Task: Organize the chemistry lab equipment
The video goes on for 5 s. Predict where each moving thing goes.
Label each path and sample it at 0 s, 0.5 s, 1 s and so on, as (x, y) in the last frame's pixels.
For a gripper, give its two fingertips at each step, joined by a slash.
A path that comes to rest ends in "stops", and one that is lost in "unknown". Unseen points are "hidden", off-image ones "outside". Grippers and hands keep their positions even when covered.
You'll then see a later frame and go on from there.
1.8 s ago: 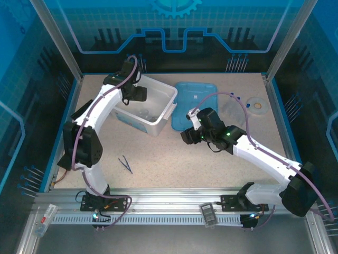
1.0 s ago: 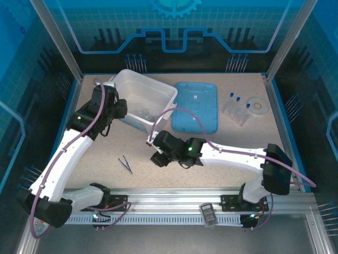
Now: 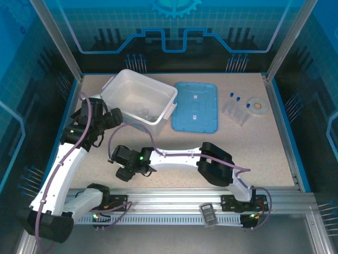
robot's right gripper: (122, 174)/(128, 164) (121, 171)/(127, 162) (121, 169)/(127, 161) (121, 168)/(127, 161) (123, 166)/(127, 161) (124, 166)/(130, 158) (119, 170)/(128, 157) (121, 171)/(130, 160) (123, 169)/(130, 160) (125, 166)/(129, 161) (127, 165)/(129, 162)

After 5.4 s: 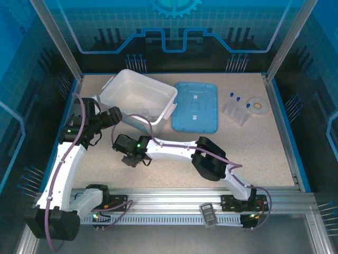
robot's left gripper: (101, 120)/(117, 113) (96, 119)/(113, 111) (93, 119)/(111, 111) (98, 119)/(115, 112) (101, 120)/(118, 113) stops
robot's right gripper: (131, 159)/(133, 156) (132, 143)/(134, 140) (132, 109)/(135, 107) (142, 95)/(144, 93) (146, 98)/(148, 95) (154, 96)/(156, 94) (154, 98)/(156, 96) (155, 102)/(157, 99) (154, 104)/(158, 100) (152, 106)/(157, 100) (141, 107)/(145, 100)

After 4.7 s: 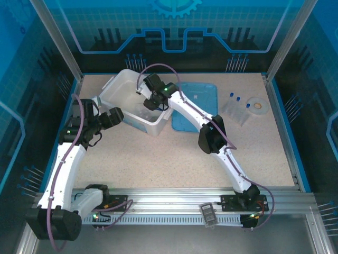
blue tweezers: (155, 108) (155, 108) hidden hidden hidden hidden (157, 125) stops
white plastic bin: (139, 102) (139, 102) (139, 102) (139, 104) (139, 116) (142, 121) stops
robot's left gripper: (102, 121)/(119, 113) (102, 120)/(119, 113) (98, 122)/(116, 114) (97, 124)/(115, 116) (97, 124)/(115, 116) (100, 123)/(118, 116) (103, 117)/(121, 109) (106, 115)/(123, 107) (112, 118)/(128, 110) (112, 120)/(129, 113) (112, 123)/(129, 116)
robot's right gripper: (148, 105)/(152, 99) (141, 106)/(145, 99) (142, 118)/(146, 111) (145, 126)/(148, 120) (147, 139)/(150, 132) (149, 138)/(152, 129) (154, 115)/(166, 106) (196, 115)/(208, 120) (199, 128)/(208, 136) (194, 131)/(202, 139) (188, 129)/(194, 138)

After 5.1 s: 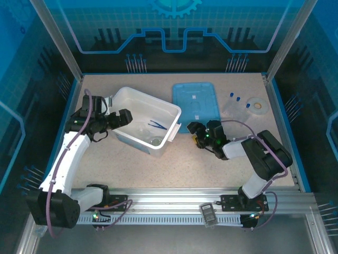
blue tweezers: (157, 125) (157, 125) (157, 125) (157, 125) (157, 125) (158, 124) (161, 120) (163, 117) stops
white plastic bin: (142, 121) (142, 121) (142, 121) (142, 121) (142, 121) (143, 120) (146, 117) (148, 114) stops
blue plastic lid: (196, 107) (196, 105) (196, 98) (196, 98) (196, 98) (196, 98) (196, 97) (196, 96) (195, 95) stops
robot's left gripper: (112, 124)/(129, 117) (114, 126)/(131, 120) (117, 125)/(134, 122) (129, 138)/(145, 139) (135, 148)/(152, 149) (141, 145)/(158, 146) (152, 141)/(168, 142) (153, 135)/(170, 137) (134, 128)/(152, 133) (111, 121)/(131, 123) (107, 126)/(128, 126)
robot's right gripper: (188, 127)/(192, 136) (190, 121)/(193, 131) (198, 110)/(200, 120) (198, 111)/(200, 121) (198, 115)/(200, 125) (199, 107)/(202, 118) (201, 107)/(203, 118) (201, 110)/(203, 121) (200, 106)/(202, 117) (199, 108)/(202, 119) (199, 105)/(201, 116)

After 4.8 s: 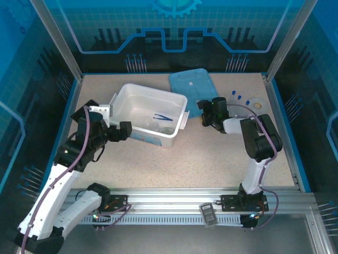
blue plastic lid: (195, 93) (195, 93) (195, 92) (196, 92) (196, 90) (196, 89) (200, 84) (207, 76) (203, 60) (168, 50) (160, 67)
robot's left gripper: (106, 123)/(128, 123) (105, 125)/(126, 125) (105, 125)/(126, 124) (105, 125)/(126, 124) (105, 125)/(126, 124) (105, 125)/(126, 124) (105, 125)/(126, 124) (106, 125)/(127, 124) (108, 124)/(128, 123) (113, 111)/(131, 109) (123, 103)/(133, 95)
robot's right gripper: (198, 105)/(201, 116) (197, 106)/(199, 117) (197, 104)/(199, 115) (199, 100)/(202, 111) (200, 97)/(201, 103) (202, 100)/(202, 102) (204, 99)/(204, 101) (215, 92)/(216, 94) (215, 83)/(217, 84) (188, 87)/(190, 87) (176, 96)/(178, 96)

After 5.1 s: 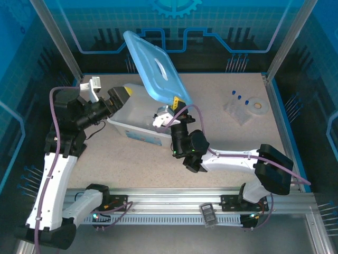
blue plastic lid: (158, 70) (146, 87) (139, 96) (137, 96) (135, 95) (133, 92) (129, 84) (124, 81) (118, 79) (115, 78) (115, 77)
robot's left gripper: (123, 100)/(131, 91) (121, 96)/(125, 83) (118, 97)/(120, 86) (119, 95)/(119, 88) (117, 93)/(117, 90) (116, 90)/(116, 87) (112, 83)/(111, 80) (108, 80)/(107, 78) (104, 81)/(104, 79) (102, 85)/(101, 83) (104, 83)/(103, 81)
robot's right gripper: (175, 98)/(177, 97) (163, 108)/(164, 108) (155, 114)/(156, 113) (152, 114)/(152, 113) (148, 116)/(149, 115) (145, 117)/(150, 112) (145, 120)/(153, 112) (144, 125)/(154, 115) (149, 125)/(164, 117) (150, 108)/(157, 111) (145, 103)/(148, 110)

